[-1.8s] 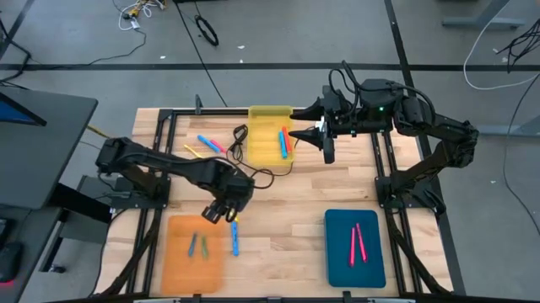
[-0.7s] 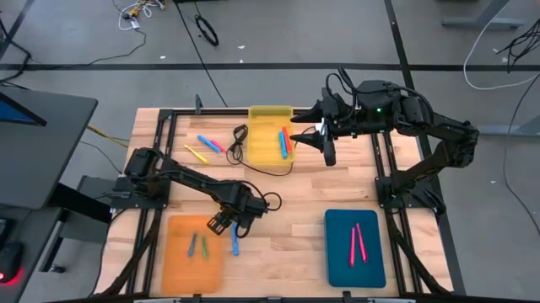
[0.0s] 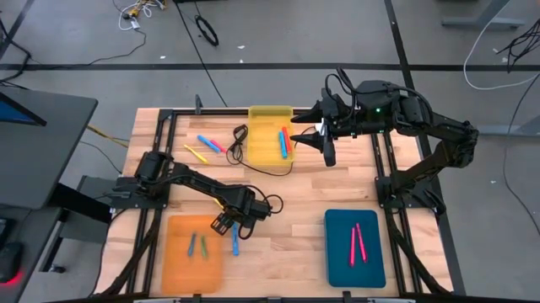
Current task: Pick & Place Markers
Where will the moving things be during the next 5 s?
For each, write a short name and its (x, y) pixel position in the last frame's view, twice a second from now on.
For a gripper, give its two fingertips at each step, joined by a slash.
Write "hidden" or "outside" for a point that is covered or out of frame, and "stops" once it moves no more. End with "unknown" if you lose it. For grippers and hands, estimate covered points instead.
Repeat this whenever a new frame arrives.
yellow marker: (225, 210) (225, 210) (229, 208) (239, 200) (250, 205) (256, 187) (261, 168) (265, 142) (272, 127) (274, 127) (274, 131)
robot's left gripper: (235, 211)/(228, 219) (235, 213)/(231, 217) (240, 211)/(238, 214) (248, 203)/(247, 205) (259, 207)/(258, 209) (274, 187)/(274, 190) (272, 165)/(272, 168) (266, 132)/(266, 135) (272, 115)/(272, 118) (276, 121)/(276, 125) (276, 123)/(276, 127)
robot's right gripper: (291, 138)/(291, 122) (291, 138)/(291, 122) (291, 137)/(291, 122) (299, 123)/(302, 107) (314, 103)/(320, 88) (314, 104)/(320, 90) (314, 105)/(320, 91) (303, 125)/(305, 110) (285, 136)/(286, 120) (270, 142)/(271, 126) (271, 139)/(271, 137)

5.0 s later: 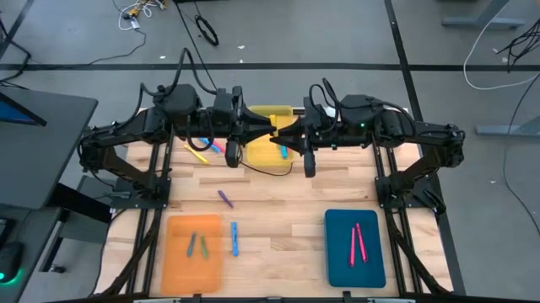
yellow marker: (274, 131) (278, 133) (303, 152) (338, 176) (359, 196) (361, 218) (358, 240) (357, 250) (350, 252) (342, 249) (341, 248)
robot's left gripper: (276, 123)/(276, 127) (276, 123)/(276, 134) (274, 125)/(273, 138) (274, 126)/(273, 138) (274, 120)/(274, 133) (274, 120)/(274, 131) (274, 121)/(274, 131) (274, 123)/(274, 133) stops
robot's right gripper: (271, 139)/(271, 137) (274, 139)/(274, 139) (301, 149)/(301, 148) (336, 187)/(336, 186) (363, 197)/(362, 196) (361, 208)/(361, 208) (358, 230)/(357, 230) (357, 244)/(357, 244) (350, 247)/(350, 247) (350, 246)/(345, 245) (355, 243)/(348, 240)

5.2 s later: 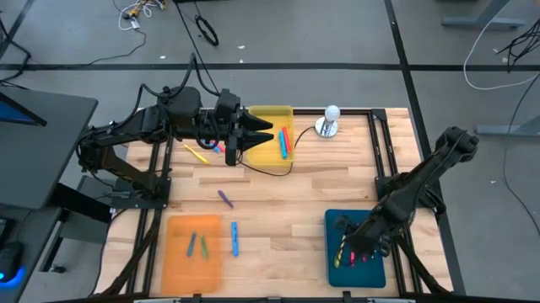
robot's left gripper: (273, 126)/(274, 136) (273, 126)/(274, 136) (273, 125)/(274, 136) (272, 121)/(273, 133) (270, 129)/(271, 141) (269, 131)/(270, 143) (245, 121)/(249, 131) (213, 108)/(221, 114) (183, 107)/(194, 106) (180, 107)/(190, 102) (185, 117)/(195, 113)
robot's right gripper: (354, 245)/(347, 241) (338, 234)/(334, 226) (331, 194)/(330, 183) (307, 158)/(308, 144) (281, 139)/(283, 126) (275, 143)/(278, 130) (276, 143)/(279, 130) (276, 143)/(279, 130) (276, 145)/(278, 132) (276, 146)/(278, 131) (276, 151)/(277, 135)

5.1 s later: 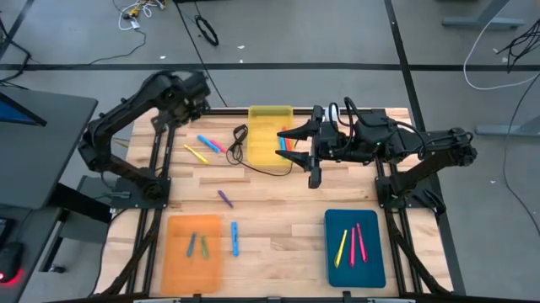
yellow marker: (196, 154) (196, 154) (196, 154) (196, 154) (196, 154) (197, 154) (202, 157) (209, 161) (219, 163) (235, 142) (233, 129)
robot's left gripper: (181, 126)/(191, 121) (183, 146)/(192, 142) (191, 154)/(199, 149) (192, 158)/(199, 152) (195, 159)/(200, 154) (198, 160)/(199, 159) (203, 161)/(204, 161) (209, 163)/(211, 163) (218, 166)/(220, 166) (235, 146)/(236, 147) (236, 132)/(236, 133)
robot's right gripper: (276, 151)/(277, 135) (276, 151)/(277, 135) (276, 152)/(277, 137) (274, 154)/(276, 139) (268, 165)/(268, 150) (268, 166)/(268, 151) (268, 166)/(268, 150) (268, 165)/(268, 150) (268, 165)/(268, 150) (277, 153)/(279, 137) (281, 156)/(280, 136)

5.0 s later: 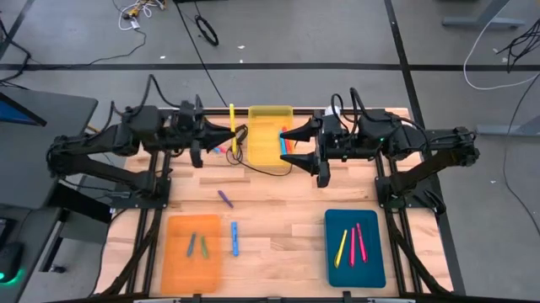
yellow marker: (233, 129) (257, 139) (279, 149) (284, 149) (295, 148) (314, 156) (332, 176) (347, 199) (362, 223) (361, 234) (357, 242)
robot's left gripper: (236, 132)/(236, 133) (254, 145)/(254, 147) (285, 153)/(285, 156) (288, 153)/(288, 155) (285, 147)/(285, 158) (276, 141)/(276, 154) stops
robot's right gripper: (281, 156)/(280, 136) (281, 154)/(280, 135) (281, 150)/(281, 131) (281, 148)/(281, 140) (284, 147)/(284, 146) (309, 143)/(309, 142) (330, 162)/(331, 162) (346, 170)/(346, 170) (350, 208)/(350, 208) (366, 231)/(367, 231) (356, 229)/(357, 229)

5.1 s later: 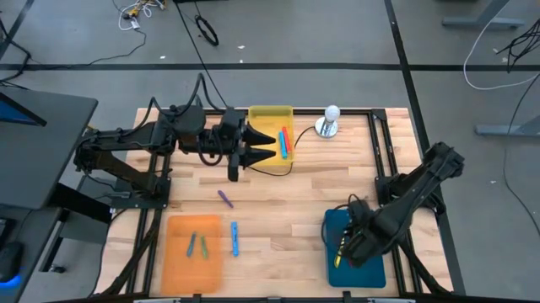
yellow marker: (356, 243) (355, 250) (352, 250) stops
robot's left gripper: (276, 142)/(276, 154) (276, 146)/(275, 158) (275, 147)/(275, 159) (275, 147)/(275, 159) (275, 148)/(274, 160) (275, 138)/(275, 150) (274, 130)/(276, 141) (275, 130)/(276, 141) (274, 127)/(277, 138) (274, 124)/(277, 134) (274, 123)/(277, 133)
robot's right gripper: (354, 231)/(354, 231) (344, 242)/(344, 242) (346, 238)/(346, 238) (339, 242)/(346, 241) (338, 242)/(355, 237) (337, 224)/(343, 208) (342, 213)/(339, 192) (367, 178)/(363, 157) (399, 144)/(398, 126) (384, 161)/(381, 145) (356, 187)/(350, 170)

